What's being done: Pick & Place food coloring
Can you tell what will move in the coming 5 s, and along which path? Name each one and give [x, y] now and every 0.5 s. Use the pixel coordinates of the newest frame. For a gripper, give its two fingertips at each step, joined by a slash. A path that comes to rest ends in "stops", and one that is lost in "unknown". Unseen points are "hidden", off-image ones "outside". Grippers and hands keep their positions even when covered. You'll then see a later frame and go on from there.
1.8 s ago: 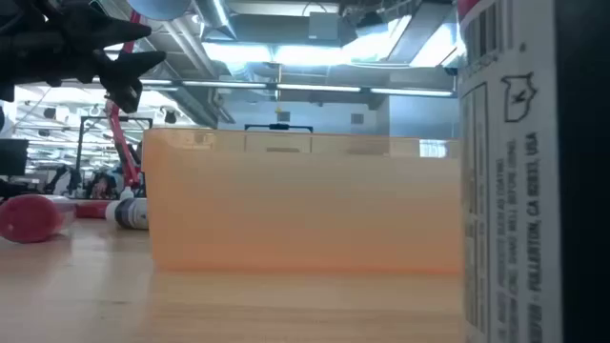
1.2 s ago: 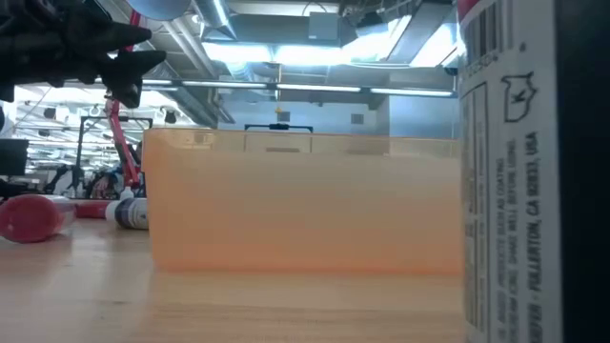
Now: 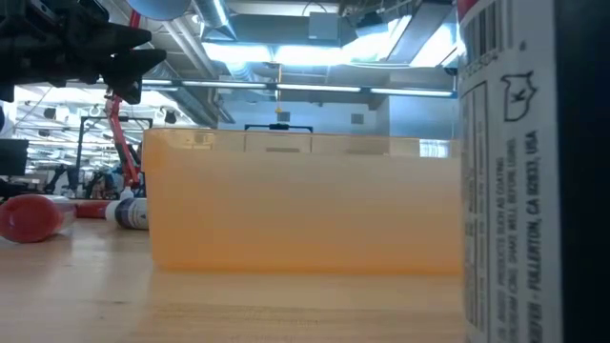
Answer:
yellow food coloring bottle: hidden hidden hidden hidden hidden hidden [442, 103] [437, 139] [433, 175] stops
robot's right gripper: [559, 101]/[546, 113] [542, 103]/[532, 117] [550, 146]/[536, 149] [551, 162]/[538, 161] [549, 160]/[541, 160] [529, 123]/[522, 124] [440, 50]/[437, 60] [443, 111]/[437, 117] [437, 149]/[431, 151] [436, 149]/[429, 151] [439, 136]/[428, 137]

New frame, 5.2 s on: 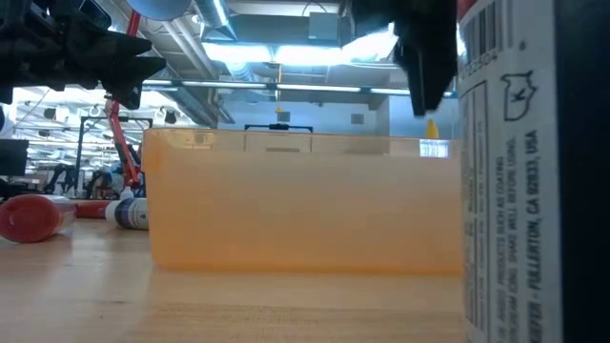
robot's left gripper: [165, 62]/[151, 47] [165, 62]/[151, 47] [165, 63]/[150, 46] [168, 66]/[148, 43] [171, 80]/[155, 60] [174, 111]/[166, 97] [150, 163]/[148, 156] [142, 189]/[139, 187] [135, 203]/[132, 205] [136, 203]/[134, 204] [151, 187]/[150, 187]
robot's right gripper: [431, 101]/[421, 107] [438, 13]/[429, 33] [460, 26]/[444, 48] [467, 35]/[447, 52] stops

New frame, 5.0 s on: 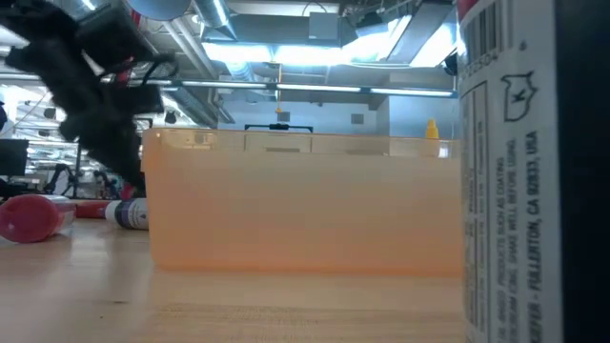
small dark food coloring bottle: hidden [230, 47] [276, 77] [303, 147] [296, 210] [292, 235] stops
robot's left gripper: [151, 187]/[150, 187] [231, 58]/[228, 50] [287, 51]/[283, 40] [314, 158]/[312, 152] [307, 195]/[305, 188] [306, 167]/[298, 144] [296, 39]/[282, 6] [291, 43]/[276, 11] [287, 48]/[273, 17] [281, 52]/[266, 23] [249, 21]/outside
robot's right gripper: [467, 38]/[447, 56] [466, 37]/[448, 56] [467, 36]/[447, 54] outside/[463, 32] outside/[472, 28] outside/[479, 18] outside/[548, 53] outside/[556, 117] [608, 131]/[573, 137] outside/[587, 122] outside

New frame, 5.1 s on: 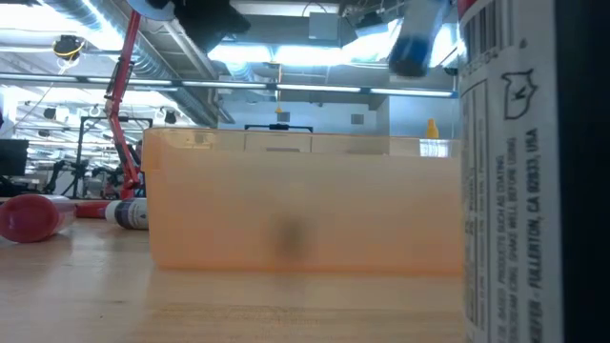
blue food coloring bottle: [420, 23] [382, 96] [380, 170] [383, 175] [386, 181] stops
robot's left gripper: [246, 29]/[230, 0] [219, 69]/[208, 47] [213, 64]/[199, 40] [213, 63]/[199, 40] [213, 63]/[199, 39] [173, 100]/[158, 83] [152, 126]/[157, 116] [155, 124]/[150, 117] [152, 125]/[142, 117] [137, 131]/[124, 122] [26, 141]/[44, 140]
robot's right gripper: outside [385, 104]/[377, 108] [386, 140]/[377, 140] [390, 140]/[378, 141] [392, 118]/[376, 121] [443, 3]/[422, 24] [492, 14]/[467, 42] [500, 36]/[472, 62] [500, 36]/[472, 61] [495, 37]/[470, 61] [493, 38]/[468, 62]

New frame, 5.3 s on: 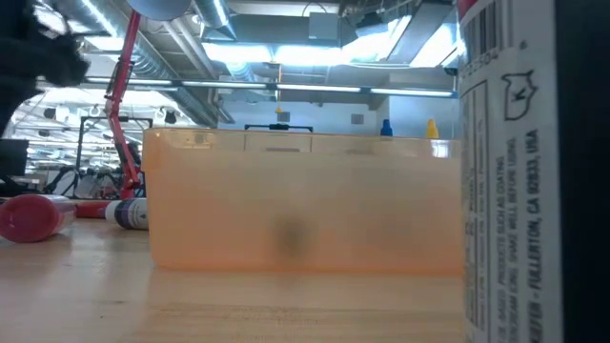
small green food coloring bottle: hidden hidden hidden hidden [167, 65] [198, 115] [236, 177] [234, 182] [236, 213] [237, 233] [237, 233]
robot's left gripper: outside outside outside outside [112, 99]/[115, 93] [259, 44]/[259, 35] [240, 154]/[238, 148] [239, 160]/[235, 152] [236, 160]/[231, 150] [262, 73]/[256, 59] [254, 71]/[248, 59]
robot's right gripper: [493, 38]/[468, 62] [493, 38]/[468, 62] [493, 38]/[468, 62] [493, 38]/[468, 62] [493, 38]/[468, 62] [492, 37]/[469, 62] [494, 36]/[471, 62] [507, 32]/[479, 63] [512, 30]/[482, 62] [468, 87]/[465, 100] [444, 143]/[448, 142]

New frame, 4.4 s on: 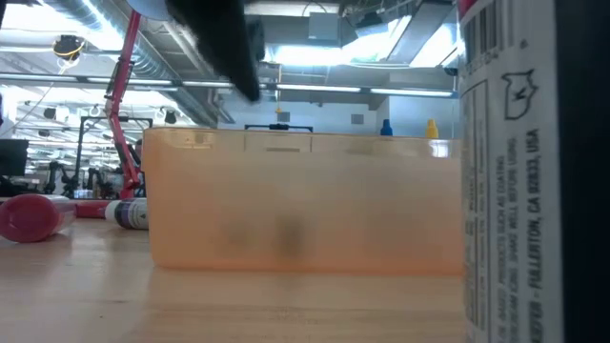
robot's left gripper: [255, 97]/[250, 83] [256, 69]/[250, 56] [250, 60]/[242, 49] [250, 61]/[242, 50] [247, 68]/[239, 58] [246, 69]/[238, 59] [246, 71]/[238, 61] [243, 83]/[236, 75] [241, 87]/[234, 79] stops
robot's right gripper: [481, 65]/[470, 86] [449, 130]/[453, 130] [431, 174]/[436, 170] [424, 199]/[431, 194] [422, 220]/[430, 214] [421, 216]/[424, 214] [413, 183]/[415, 182] [418, 20]/[416, 27] [471, 83]/[464, 92] [492, 169]/[485, 173] [517, 181]/[506, 185]

